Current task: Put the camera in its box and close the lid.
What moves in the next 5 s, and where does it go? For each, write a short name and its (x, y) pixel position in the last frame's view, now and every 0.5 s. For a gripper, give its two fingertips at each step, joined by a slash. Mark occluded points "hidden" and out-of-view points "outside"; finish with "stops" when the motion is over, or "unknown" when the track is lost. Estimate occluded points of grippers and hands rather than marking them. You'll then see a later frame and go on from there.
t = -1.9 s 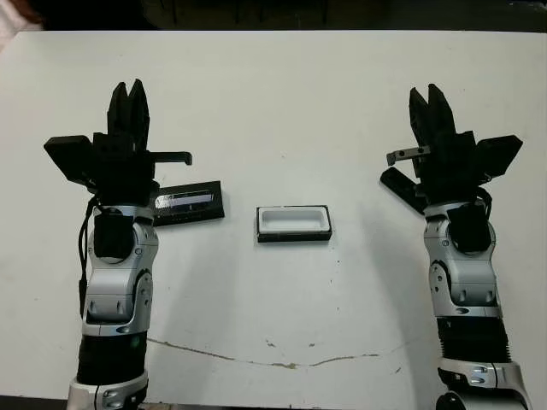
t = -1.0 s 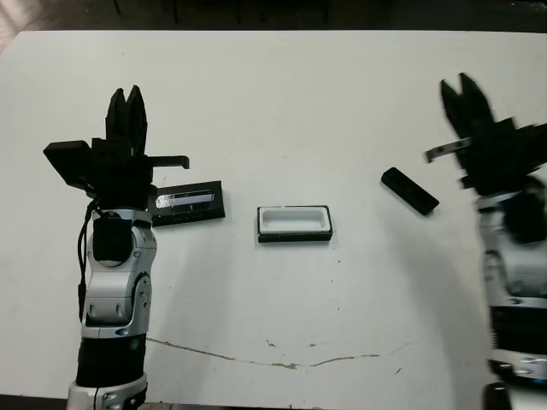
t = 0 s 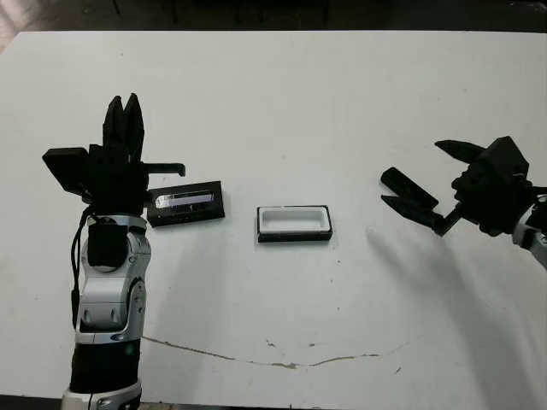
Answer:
right gripper: (380, 196)/(434, 143) (380, 210)/(431, 161) (375, 209)/(426, 167) (378, 207)/(422, 175) (392, 203)/(415, 186) (397, 198)/(409, 187) (393, 157)/(404, 146) (380, 134)/(394, 121) (391, 163)/(419, 143) (387, 194)/(437, 160) (387, 203)/(438, 167)

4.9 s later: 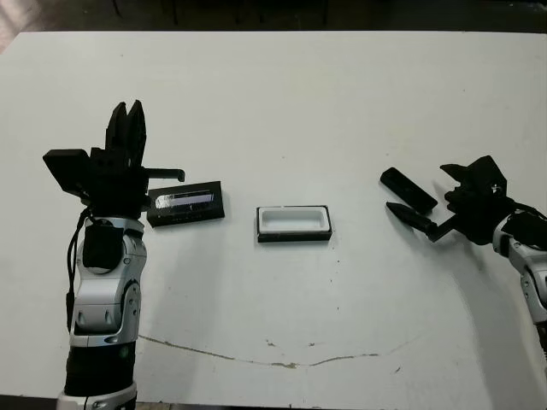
black handheld camera: (409, 190) (409, 190) (409, 190) (409, 190) (408, 191) (401, 194) (379, 192) (347, 177) (316, 173) (302, 199) (298, 210)
right gripper: (386, 203)/(439, 167) (387, 203)/(434, 168) (389, 202)/(429, 169) (390, 202)/(424, 171) (385, 204)/(421, 179) (380, 206)/(409, 186) (368, 200)/(385, 182) (341, 189)/(353, 166) (314, 188)/(320, 159) (301, 214)/(300, 185) (298, 224)/(296, 195)

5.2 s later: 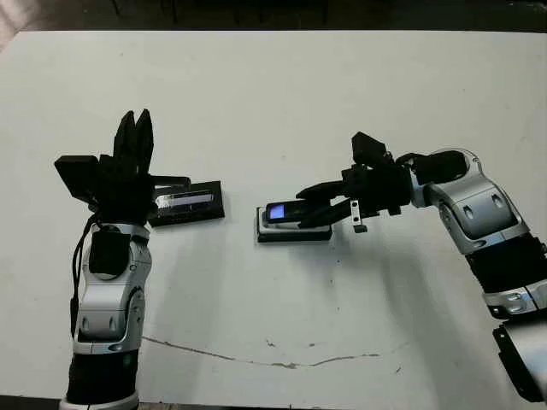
left gripper: (131, 110)/(145, 108) (131, 111)/(146, 109) (132, 112)/(146, 110) (133, 115)/(148, 114) (134, 119)/(149, 117) (134, 119)/(149, 117) (109, 98)/(127, 100) (142, 100)/(163, 126) (174, 128)/(183, 178) (198, 155)/(195, 224) (187, 165)/(187, 228)
right gripper: (297, 225)/(296, 196) (299, 229)/(296, 201) (298, 231)/(294, 204) (291, 229)/(288, 200) (283, 226)/(282, 196) (295, 212)/(308, 145) (340, 150)/(380, 120) (355, 153)/(368, 141) stops

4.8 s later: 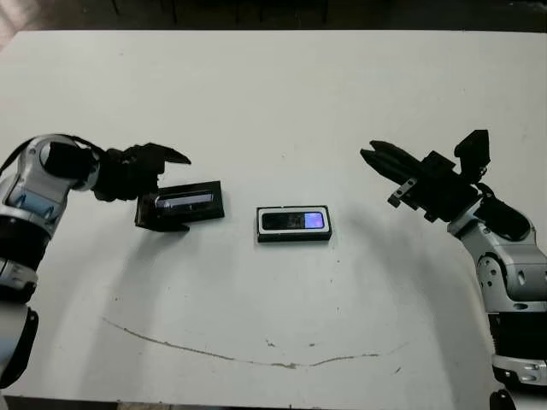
black box lid: (185, 203) (185, 203) (185, 206) (203, 184) (220, 163) (250, 197) (255, 203) (261, 209) (268, 214) (290, 217) (300, 222)
left gripper: (191, 163)/(190, 229) (180, 167)/(184, 226) (163, 193)/(168, 231) (183, 181)/(191, 217) (203, 169)/(213, 204) (228, 198)/(238, 231) (234, 202)/(242, 237) (239, 207)/(246, 242) (247, 209)/(253, 246) (268, 208)/(273, 245) (277, 208)/(283, 246)
right gripper: (360, 151)/(370, 142) (358, 153)/(368, 143) (357, 157)/(367, 149) (358, 157)/(368, 148) (359, 156)/(368, 147) (368, 145)/(377, 138) (372, 139)/(383, 131) (377, 132)/(388, 124) (380, 128)/(391, 120) stops

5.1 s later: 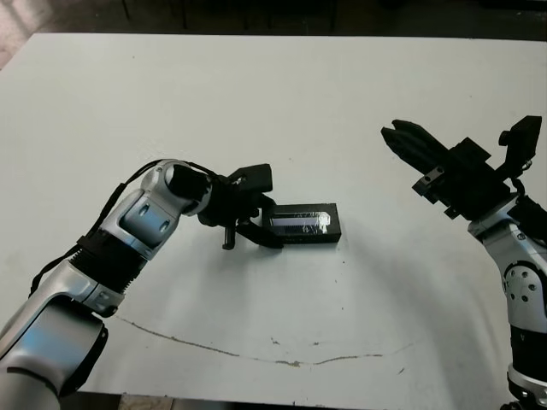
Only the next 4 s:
left gripper: (279, 208)/(284, 246) (276, 210)/(282, 247) (261, 193)/(267, 250) (164, 195)/(187, 255) (102, 130)/(160, 131) (176, 128)/(204, 128) (255, 168)/(267, 170) (301, 210)/(310, 214) (297, 211)/(307, 215)
right gripper: (381, 129)/(392, 121) (378, 130)/(389, 121) (376, 132)/(387, 125) (374, 136)/(385, 128) (391, 136)/(405, 131) (381, 147)/(397, 142) (389, 146)/(406, 142) (400, 141)/(417, 136) (398, 140)/(415, 136)

